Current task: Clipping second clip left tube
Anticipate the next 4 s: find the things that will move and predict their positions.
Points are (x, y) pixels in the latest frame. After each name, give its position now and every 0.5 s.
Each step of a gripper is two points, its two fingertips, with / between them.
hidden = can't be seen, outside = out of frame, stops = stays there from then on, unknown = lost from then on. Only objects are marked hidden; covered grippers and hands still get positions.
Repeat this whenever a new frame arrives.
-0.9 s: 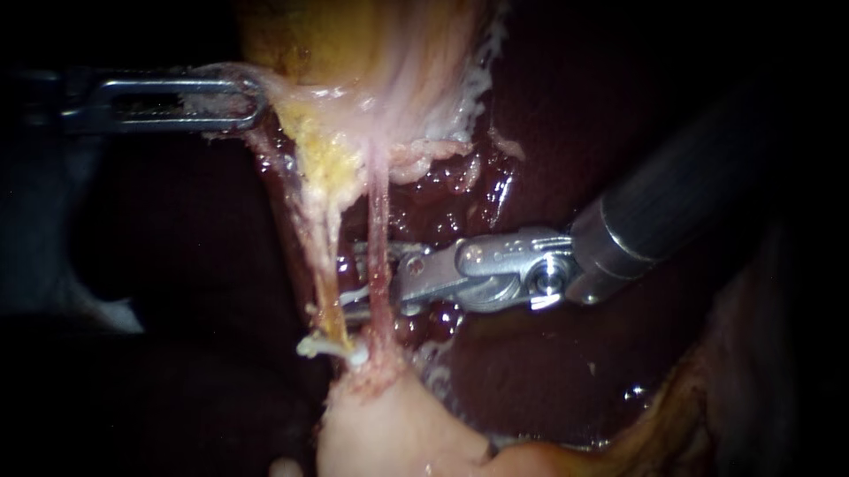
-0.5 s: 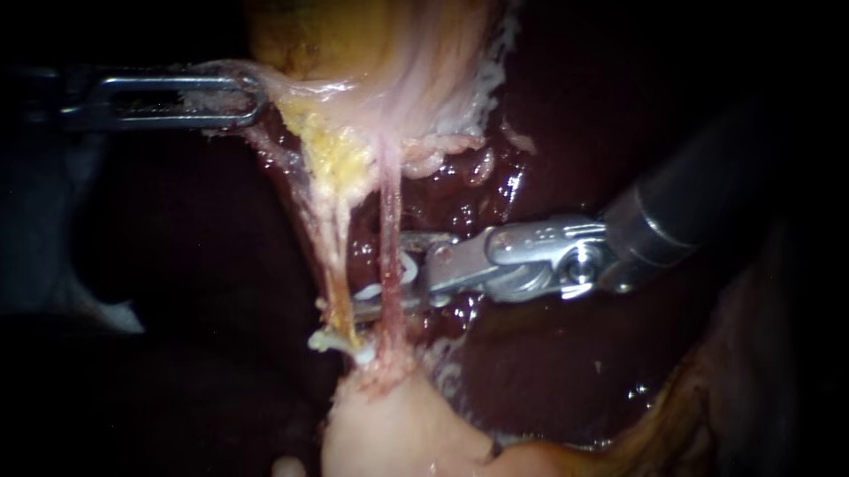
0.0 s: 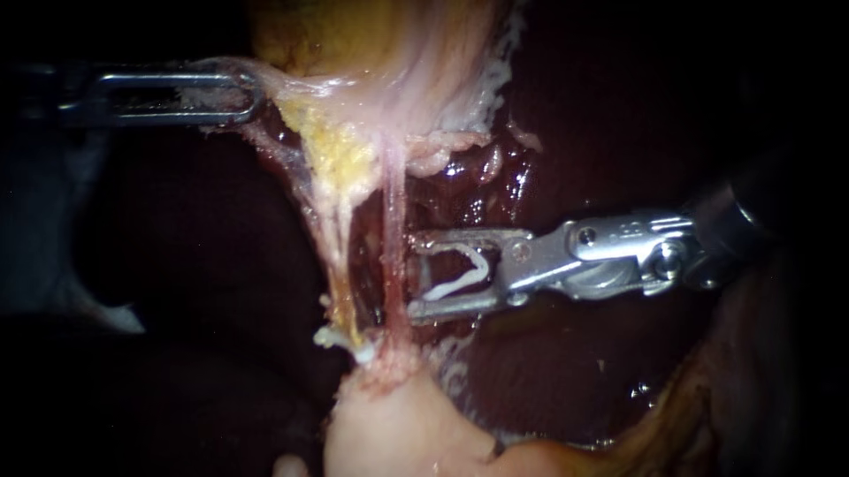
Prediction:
white surgical clip: (456, 270) (468, 297) (430, 323) (405, 310) (374, 298) (340, 321) (333, 354) (332, 371) (319, 367)
right gripper: (413, 242)/(407, 314) (417, 266)/(415, 346) (382, 295)/(375, 371) (359, 285)/(357, 354) (332, 277)/(326, 343) (306, 299)/(291, 364) (290, 329)/(280, 398) (281, 348)/(276, 417) (271, 356)/(269, 389)

